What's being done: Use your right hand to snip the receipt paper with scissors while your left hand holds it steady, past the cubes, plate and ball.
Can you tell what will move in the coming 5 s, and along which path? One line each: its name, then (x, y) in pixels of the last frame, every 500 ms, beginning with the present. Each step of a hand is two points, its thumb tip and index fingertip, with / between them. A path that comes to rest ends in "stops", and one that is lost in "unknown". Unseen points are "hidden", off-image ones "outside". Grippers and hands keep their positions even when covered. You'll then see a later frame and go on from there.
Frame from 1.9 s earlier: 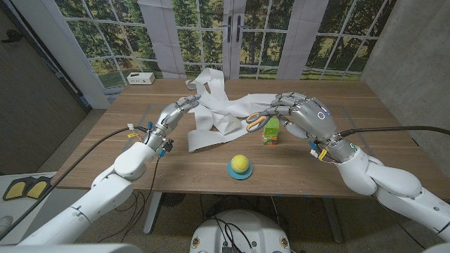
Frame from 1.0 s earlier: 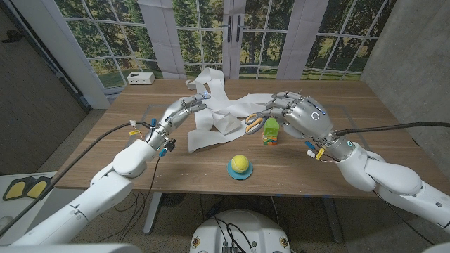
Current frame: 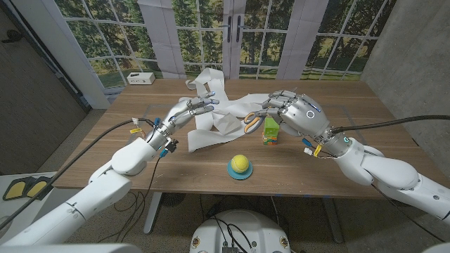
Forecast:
left hand: (213, 108)/(219, 102) (218, 109)/(224, 102) (222, 110)/(229, 103) (224, 112)/(230, 102) (227, 115)/(231, 104) (229, 118)/(232, 106) (230, 120)/(234, 108) (233, 121)/(237, 109) (238, 123)/(242, 112) (242, 124)/(245, 113) (243, 124)/(246, 114)

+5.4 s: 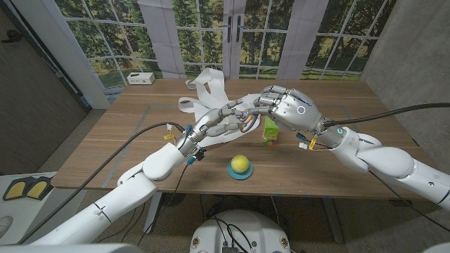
grey and orange scissors: (258, 112) (257, 113) (256, 114) (254, 115) (253, 116) (252, 117) (252, 117) (251, 117) stops
left hand: (244, 125)/(246, 115) (244, 127)/(246, 115) (243, 129)/(246, 116) (243, 130)/(246, 117) (244, 131)/(247, 117) (245, 131)/(247, 117) (251, 131)/(249, 117) stops
right hand: (261, 111)/(247, 111) (260, 111)/(247, 112) (259, 112)/(246, 113) (258, 114)/(245, 115) (257, 114)/(244, 118) (256, 115)/(242, 120) (255, 115)/(242, 121) (255, 115)/(241, 121) (254, 115)/(239, 121) stops

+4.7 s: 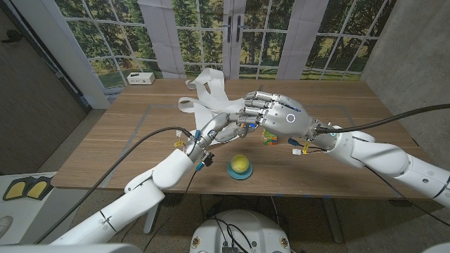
grey and orange scissors: (249, 116) (247, 116) (247, 115) (247, 115) (247, 115) (247, 115) (246, 115) (244, 114) (239, 110) (233, 106) (229, 104)
left hand: (254, 129)/(250, 116) (252, 127)/(249, 115) (251, 126)/(248, 115) (250, 126)/(247, 115) (250, 127)/(247, 115) (250, 127)/(247, 115) (251, 127)/(247, 115) (251, 126)/(246, 115) (245, 122)/(241, 111) (240, 118)/(236, 108) (238, 115)/(233, 108)
right hand: (252, 115)/(238, 119) (251, 114)/(236, 119) (250, 114)/(236, 119) (250, 114)/(237, 118) (250, 115)/(237, 118) (250, 119)/(238, 117) (246, 125)/(240, 119) (250, 122)/(248, 115) (257, 115)/(255, 109) (264, 108)/(262, 103) (268, 104)/(266, 100)

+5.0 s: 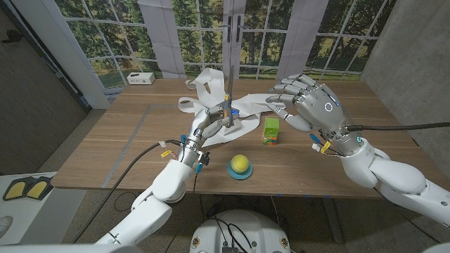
left hand: (238, 115)/(233, 108) (237, 114)/(232, 110) (237, 112)/(233, 112) (237, 110)/(237, 115) (235, 107)/(240, 116) (234, 106)/(241, 119) (234, 106)/(242, 123) (234, 107)/(244, 127) (234, 108)/(245, 131) stops

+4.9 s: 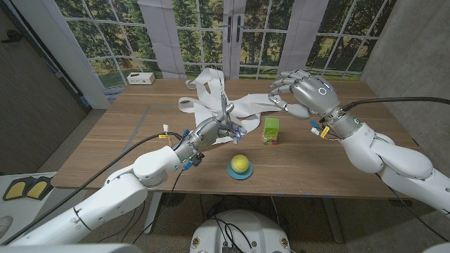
grey and orange scissors: (225, 108) (223, 108) (221, 111) (221, 111) (221, 112) (220, 112) (221, 112) (222, 112) (224, 112) (226, 115) (225, 118)
left hand: (233, 105)/(246, 131) (231, 104)/(247, 131) (229, 103)/(247, 132) (229, 103)/(246, 132) (229, 104)/(245, 134) (228, 105)/(245, 134) (229, 105)/(246, 135) (231, 106)/(247, 136) (233, 107)/(249, 137) (235, 108)/(251, 140) (234, 111)/(250, 142)
right hand: (269, 98)/(269, 95) (270, 98)/(270, 96) (270, 98)/(270, 96) (270, 98)/(270, 95) (270, 98)/(269, 91) (269, 98)/(266, 89) (266, 101)/(262, 90) (264, 104)/(258, 92) (262, 107)/(253, 93) stops

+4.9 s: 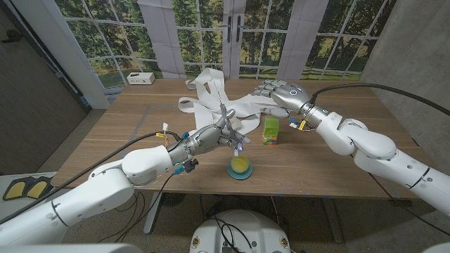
right hand: (260, 110)/(252, 93) (259, 107)/(250, 91) (258, 104)/(250, 87) (257, 101)/(250, 84) (256, 102)/(248, 85) (254, 105)/(244, 90) (253, 108)/(241, 95) (252, 110)/(239, 98) (251, 111)/(238, 100) (250, 113)/(240, 103) (250, 114)/(241, 105)

